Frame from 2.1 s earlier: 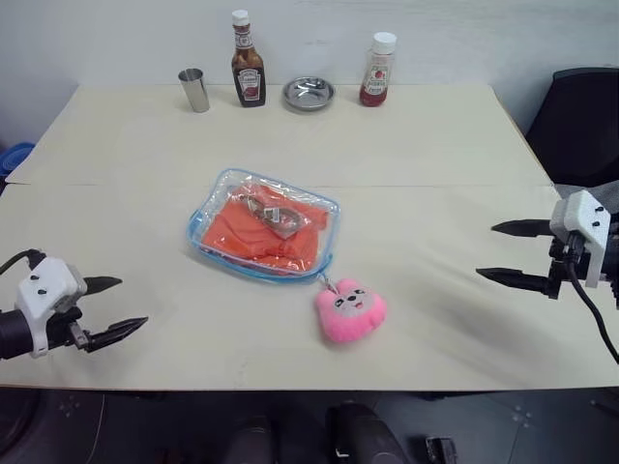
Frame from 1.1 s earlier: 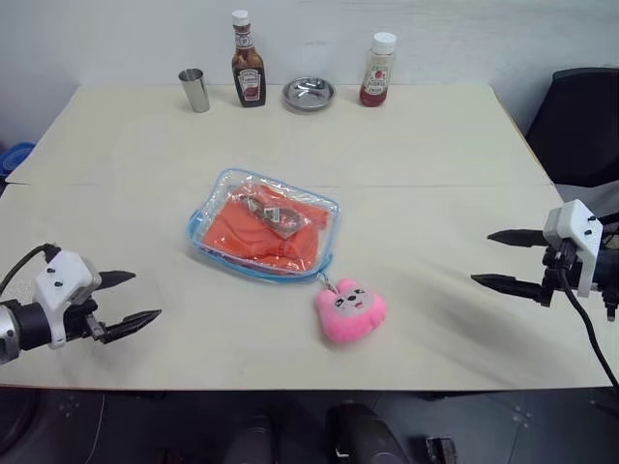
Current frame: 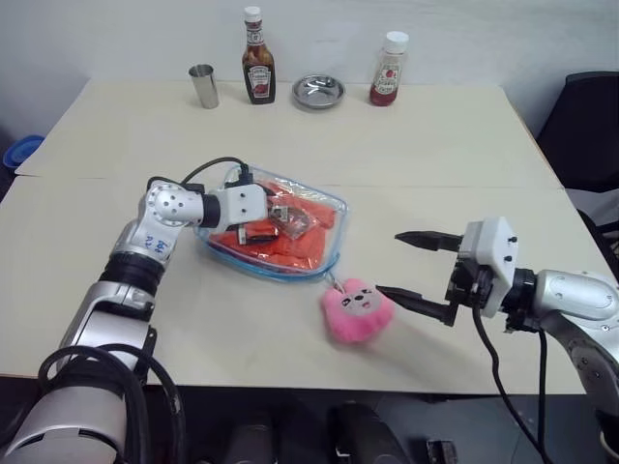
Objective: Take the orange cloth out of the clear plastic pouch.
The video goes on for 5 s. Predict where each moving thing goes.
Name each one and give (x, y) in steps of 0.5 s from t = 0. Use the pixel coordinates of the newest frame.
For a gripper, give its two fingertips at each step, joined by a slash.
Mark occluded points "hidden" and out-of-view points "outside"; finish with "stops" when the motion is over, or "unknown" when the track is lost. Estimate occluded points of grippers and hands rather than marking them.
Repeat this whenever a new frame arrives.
clear plastic pouch with blue trim: (273, 223) (273, 223) (268, 221) (277, 221) (271, 221) (274, 221) (274, 221) (279, 223) (287, 233) stops
orange cloth: (274, 226) (274, 226) (269, 224) (277, 223) (272, 223) (275, 223) (275, 223) (278, 224) (286, 232) stops
pink plush keychain: (357, 310) (357, 310) (352, 308) (359, 308) (355, 308) (357, 308) (357, 308) (357, 307) (358, 300) stops
small brown item in clear wrapper: (280, 210) (282, 210) (222, 186) (72, 240) (71, 240) (118, 234) (124, 230) stops
left gripper: (275, 192)/(279, 237) (293, 210)/(294, 222) (232, 183)/(235, 188) (74, 237)/(77, 241) (53, 235)/(65, 257) (105, 192)/(139, 241) (215, 208)/(212, 249) (223, 229)/(222, 235) (243, 260)/(244, 270) (249, 258)/(251, 284) (297, 261)/(293, 298)
right gripper: (394, 237)/(375, 286) (390, 235)/(369, 283) (366, 242)/(350, 294) (340, 243)/(339, 298) (339, 246)/(338, 300) (351, 251)/(346, 303) (368, 261)/(360, 311) (374, 265)/(364, 316) (384, 265)/(373, 315) (395, 271)/(380, 320) (389, 277)/(378, 327)

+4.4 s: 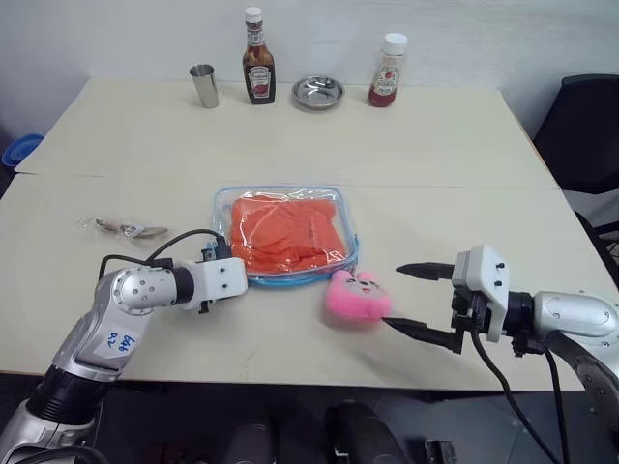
clear plastic pouch with blue trim: (285, 235) (286, 234) (287, 234) (286, 233) (281, 231) (281, 231) (280, 228) (292, 224) (296, 241) (296, 246) (301, 246)
orange cloth: (285, 234) (286, 233) (287, 233) (287, 233) (283, 232) (283, 232) (280, 230) (293, 226) (297, 241) (297, 246) (301, 246)
pink plush keychain: (357, 296) (358, 296) (359, 297) (356, 301) (351, 304) (352, 304) (328, 301) (263, 297) (192, 285) (191, 288) (203, 279)
left gripper: (239, 257)/(243, 281) (288, 261)/(285, 295) (337, 264)/(327, 308) (347, 287)/(340, 314) (352, 301)/(351, 307) (353, 301)/(352, 307) (322, 296)/(321, 304) (252, 293)/(253, 306) (175, 277)/(183, 289) (172, 275)/(185, 300) (237, 243)/(240, 283)
right gripper: (396, 270)/(381, 318) (390, 276)/(378, 326) (385, 282)/(375, 334) (373, 260)/(367, 307) (358, 238)/(355, 278) (343, 252)/(346, 267) (344, 257)/(346, 262) (356, 255)/(358, 259) (365, 270)/(367, 274) (374, 250)/(375, 293) (373, 268)/(372, 322)

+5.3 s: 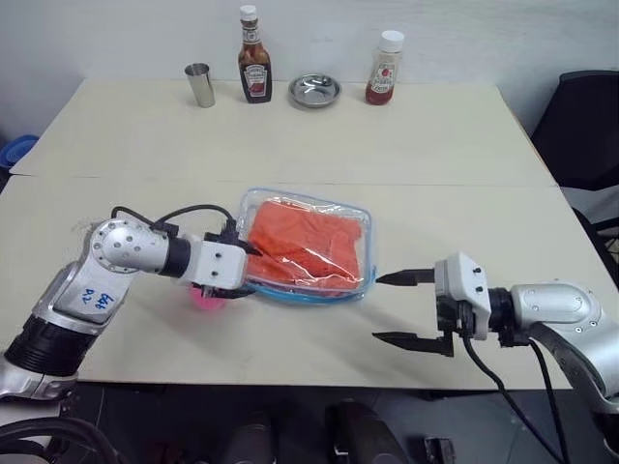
clear plastic pouch with blue trim: (302, 246) (306, 245) (314, 244) (338, 240) (336, 238) (338, 234) (336, 234) (334, 235) (336, 237) (342, 235) (343, 225)
orange cloth: (302, 246) (305, 245) (312, 244) (335, 240) (334, 237) (335, 234) (333, 234) (333, 235) (335, 237) (347, 241) (368, 310)
pink plush keychain: (208, 288) (209, 283) (220, 281) (258, 284) (264, 286) (268, 287) (267, 287) (267, 287) (269, 284) (283, 269) (273, 260)
left gripper: (263, 254)/(257, 290) (261, 245)/(252, 280) (266, 257)/(266, 263) (299, 250)/(302, 256) (306, 252)/(309, 258) (311, 255)/(314, 260) (309, 254)/(312, 259) (309, 252)/(312, 257) (310, 247)/(313, 253) (321, 229)/(324, 234) (300, 215)/(303, 219)
right gripper: (375, 280)/(371, 334) (377, 282)/(372, 336) (374, 279)/(368, 334) (339, 266)/(334, 292) (356, 251)/(333, 281) (343, 262)/(329, 277) (338, 257)/(327, 276) (336, 259)/(332, 273) (339, 262)/(340, 270) (342, 270)/(344, 275) (389, 341)/(392, 346)

